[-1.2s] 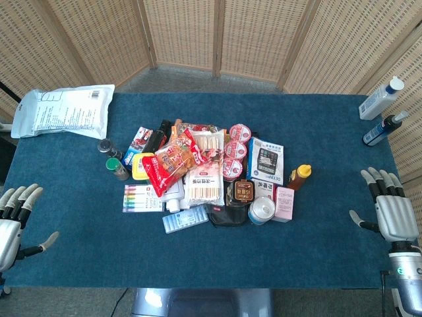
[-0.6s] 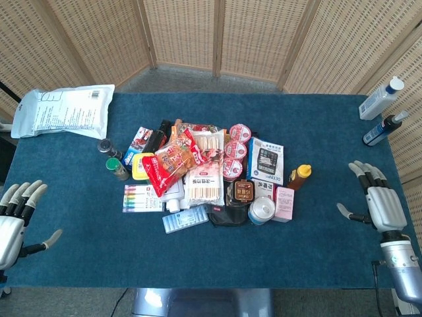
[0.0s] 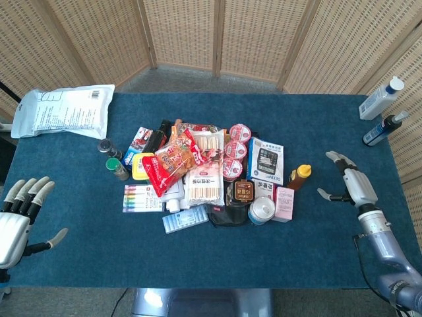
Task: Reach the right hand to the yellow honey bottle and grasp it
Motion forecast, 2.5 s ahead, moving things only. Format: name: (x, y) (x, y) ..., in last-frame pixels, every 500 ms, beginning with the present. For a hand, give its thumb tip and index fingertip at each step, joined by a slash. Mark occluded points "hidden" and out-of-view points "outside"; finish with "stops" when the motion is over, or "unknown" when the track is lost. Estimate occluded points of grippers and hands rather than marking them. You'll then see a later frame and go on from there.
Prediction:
yellow-capped honey bottle: (298, 178) (298, 178) (298, 178) (299, 180) (313, 183) (315, 176)
left robot hand: (66, 229)/(53, 183) (65, 229)/(52, 182) (58, 231)/(43, 185) (48, 233)/(30, 188) (53, 232)/(36, 186) (55, 232)/(38, 186)
right robot hand: (318, 190)/(327, 153) (307, 187)/(313, 153) (295, 184)/(299, 151) (286, 178)/(286, 158) (291, 170)/(300, 170) (293, 159)/(302, 162)

